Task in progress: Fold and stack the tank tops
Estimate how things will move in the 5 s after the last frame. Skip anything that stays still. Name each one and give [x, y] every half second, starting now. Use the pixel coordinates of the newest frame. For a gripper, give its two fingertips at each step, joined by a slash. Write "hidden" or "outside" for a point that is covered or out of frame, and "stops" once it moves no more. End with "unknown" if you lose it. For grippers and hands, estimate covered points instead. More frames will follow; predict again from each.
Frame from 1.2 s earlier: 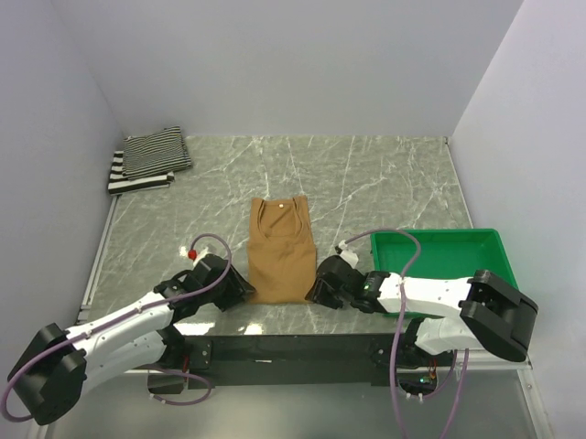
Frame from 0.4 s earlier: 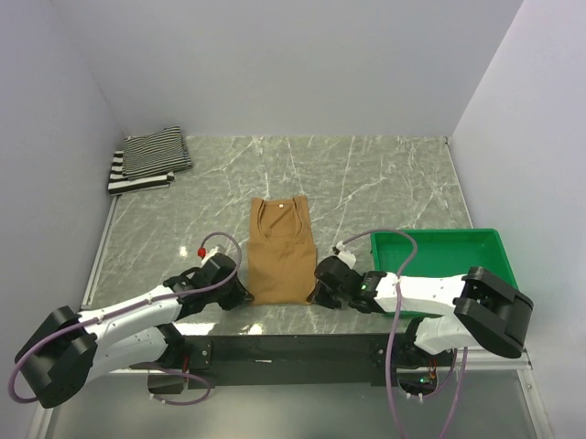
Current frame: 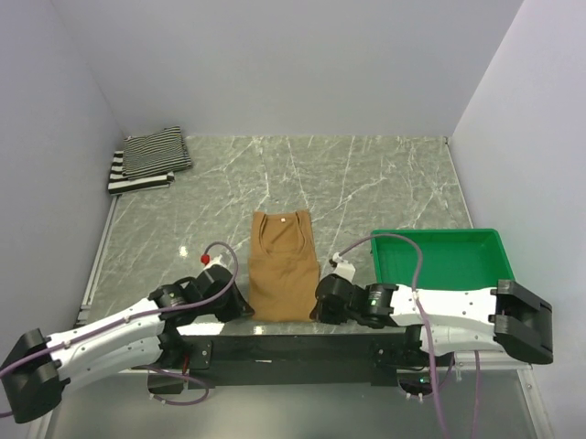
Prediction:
brown tank top: [283, 268] [281, 258] [280, 244] [279, 233] [279, 233] [277, 229] [267, 216] [256, 203] [238, 180] [215, 154] [193, 143]
robot's left gripper: [253, 312]/[253, 312] [261, 286]/[261, 286] [256, 218]/[256, 218] [232, 205]/[251, 186] [229, 240]/[251, 224] [241, 242]/[260, 230] [255, 235]/[262, 232] [242, 213]/[242, 213] [218, 171]/[218, 171] [198, 137]/[198, 137] [178, 126]/[179, 126]
robot's right gripper: [312, 315]/[312, 315] [305, 288]/[305, 288] [303, 216]/[303, 216] [303, 197]/[314, 200] [290, 236]/[301, 237] [292, 236]/[302, 237] [293, 233]/[302, 234] [295, 219]/[306, 221] [295, 207]/[306, 209] [285, 199]/[295, 200] [280, 195]/[290, 196]

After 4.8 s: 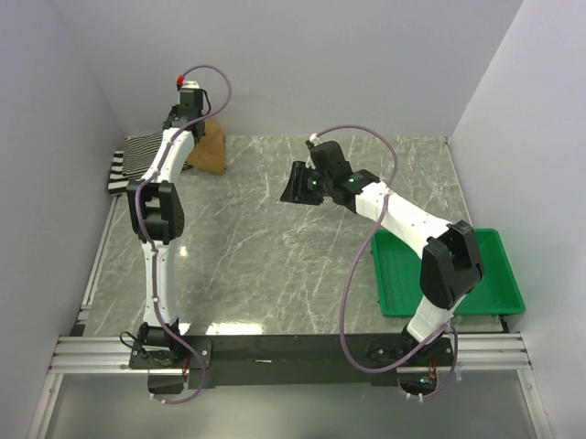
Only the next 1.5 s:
brown tank top: [205, 147] [180, 138] [166, 144] [162, 149]
robot's left gripper: [188, 132]/[188, 132] [164, 129]/[164, 129] [132, 153]/[139, 147] [122, 148]/[136, 128]
robot's right gripper: [282, 198]/[292, 200] [279, 197]/[289, 198] [280, 202]/[290, 203] [291, 200]/[304, 202]

